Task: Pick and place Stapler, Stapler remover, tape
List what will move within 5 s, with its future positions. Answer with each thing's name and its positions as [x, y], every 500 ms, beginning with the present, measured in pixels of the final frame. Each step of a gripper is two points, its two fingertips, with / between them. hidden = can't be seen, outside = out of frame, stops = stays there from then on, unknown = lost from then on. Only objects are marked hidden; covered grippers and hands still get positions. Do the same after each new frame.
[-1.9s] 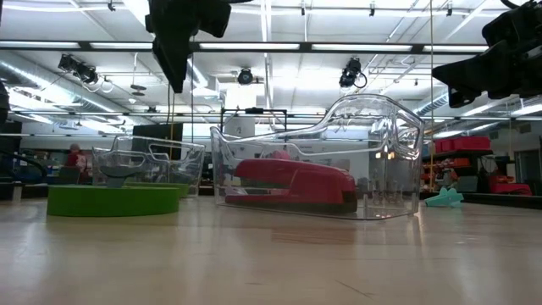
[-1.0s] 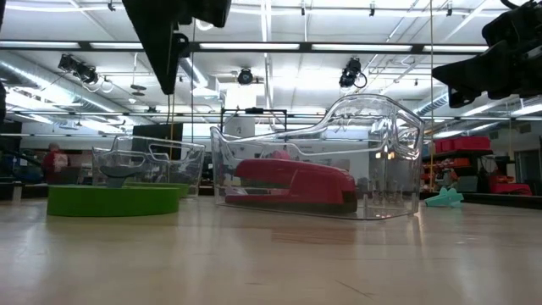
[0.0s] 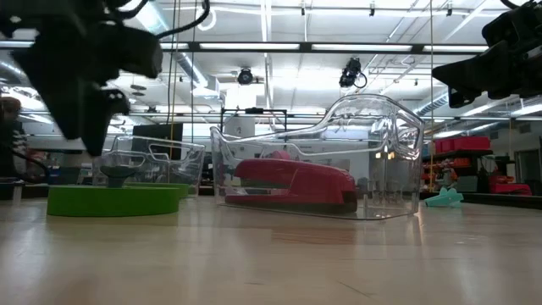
robot's left gripper: [95, 153]/[73, 138] [97, 169]/[67, 159] [99, 169]/[90, 158] [93, 171]/[112, 157] [94, 179]/[118, 165] [105, 179]/[122, 170] [102, 178]/[114, 171] [107, 176]/[112, 173] [108, 175]/[112, 173] [108, 175]/[112, 173] [114, 170]/[115, 170]

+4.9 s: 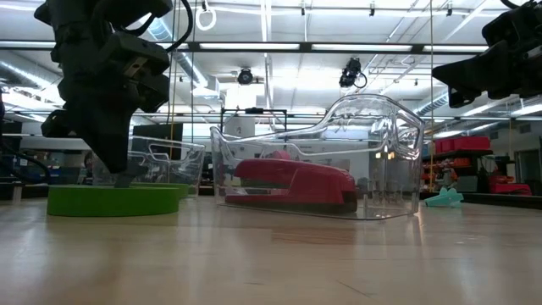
grey staple remover: [124, 180] [121, 166] [194, 92] [245, 59] [257, 46] [270, 32] [283, 19] [298, 6] [304, 1] stops
robot's left gripper: [113, 172]/[115, 171] [117, 154]/[118, 154] [187, 81]/[188, 80] [235, 51]/[235, 50] [268, 20]/[268, 18] [268, 18]/[268, 17] [271, 14]/[272, 13] outside stops
robot's right gripper: [435, 73]/[434, 74] [435, 73]/[434, 74] [435, 73]/[434, 74] [435, 73]/[434, 74] [435, 73]/[434, 74] [435, 73]/[434, 74] [435, 73]/[434, 74] [435, 73]/[434, 74] [435, 73]/[434, 74] [435, 73]/[434, 73] [439, 58]/[437, 59]

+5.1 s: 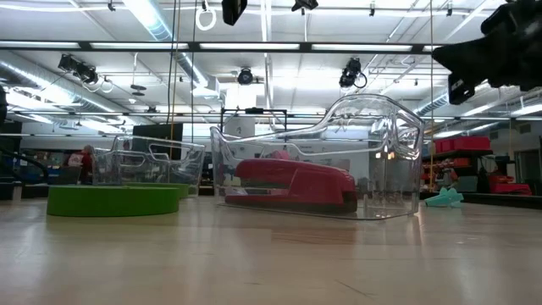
robot's right gripper: [434, 53]/[432, 55] [427, 26]/[426, 28] outside outside outside outside/[316, 6] outside/[309, 11] outside/[309, 11] outside/[308, 14] outside/[307, 14] outside/[305, 9]

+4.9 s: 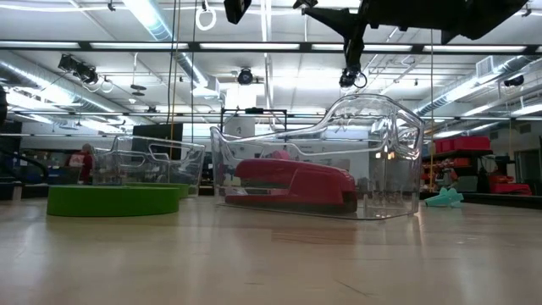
robot's left gripper: outside outside outside outside [281, 1]/outside outside stops
robot's right gripper: outside/[305, 9] outside/[306, 3] outside outside outside outside outside outside outside outside outside

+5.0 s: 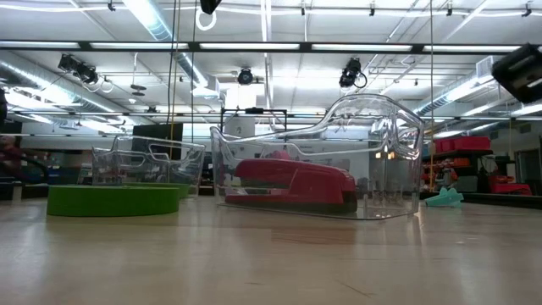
robot's left gripper: outside outside outside outside outside outside outside [205, 19]/outside [157, 61]/[148, 38] [133, 115]/[119, 102] [130, 163]/[119, 160]
robot's right gripper: outside outside outside outside/[540, 44] [534, 33]/[494, 59] [494, 89]/[472, 98] [476, 96]/[459, 103] [472, 94]/[455, 101] [464, 90]/[448, 98] stops

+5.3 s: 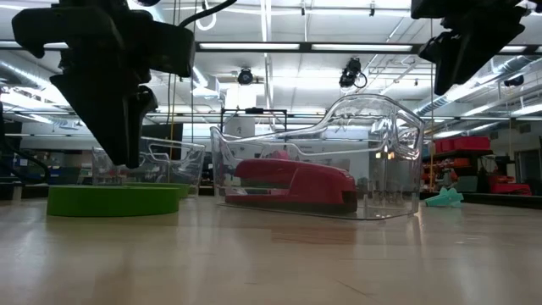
green tape roll: [113, 201] [113, 201] [113, 201] [113, 201] [111, 201] [101, 201] [108, 179] [129, 153] [152, 128] [170, 107] [160, 112]
clear plastic bin: [320, 164] [320, 164] [320, 164] [320, 164] [320, 164] [320, 164] [320, 164] [324, 164] [329, 164] stops
robot's left gripper: [131, 164]/[120, 161] [122, 178]/[113, 173] [117, 198]/[105, 201] [105, 207]/[94, 209] [102, 207]/[95, 209] [97, 207]/[91, 209] [98, 190]/[91, 190] [141, 142]/[136, 139] [191, 118]/[191, 115] [174, 112]/[177, 112] [164, 117]/[170, 117]
robot's right gripper: [456, 86]/[439, 94] [448, 81]/[432, 90] [446, 80]/[430, 89] [444, 79]/[429, 88] [444, 79]/[429, 88] [443, 79]/[428, 88] [437, 74]/[422, 84] [437, 74]/[422, 84] [437, 74]/[422, 84] [435, 73]/[421, 83] [431, 70]/[418, 81]

